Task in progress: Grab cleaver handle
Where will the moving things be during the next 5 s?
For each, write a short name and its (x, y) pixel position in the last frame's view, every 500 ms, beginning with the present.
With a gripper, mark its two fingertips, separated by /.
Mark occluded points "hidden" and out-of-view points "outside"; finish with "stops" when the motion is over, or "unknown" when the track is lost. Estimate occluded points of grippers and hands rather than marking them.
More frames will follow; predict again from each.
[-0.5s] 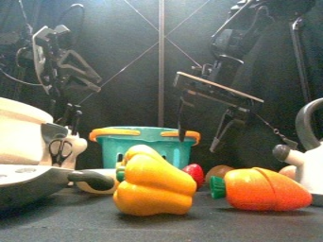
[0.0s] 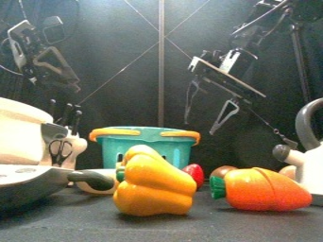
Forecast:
left gripper: (79, 82)/(79, 90) (69, 91)/(67, 99) (59, 101)/(55, 108) (53, 111)/(50, 116) (59, 118)/(52, 122) (57, 116)/(52, 121) (59, 115)/(54, 120) (60, 114)/(56, 119) (57, 111)/(55, 116) (58, 108)/(56, 114) (60, 103)/(59, 108)
right gripper: (186, 123)/(211, 134) (186, 124)/(210, 135) (185, 125)/(209, 136) (185, 127)/(209, 138) (183, 130)/(207, 141) (183, 131)/(206, 141) (184, 132)/(207, 142) stops

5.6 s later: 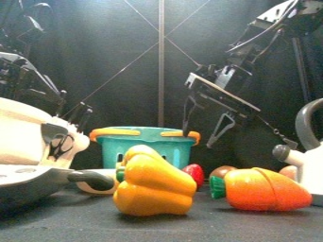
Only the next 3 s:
toy cleaver with dark handle: (55, 125) (55, 126) (57, 121) (61, 113) (64, 108) (68, 98) (72, 88)
toy knife with dark handle: (79, 133) (78, 135) (82, 134) (83, 138) (84, 138) (82, 138) (81, 137)
left gripper: (64, 99)/(61, 103) (64, 99)/(61, 104) (67, 93)/(64, 98) (70, 86)/(67, 90) (73, 80)/(70, 84) (76, 70)/(73, 74) (79, 60)/(76, 64)

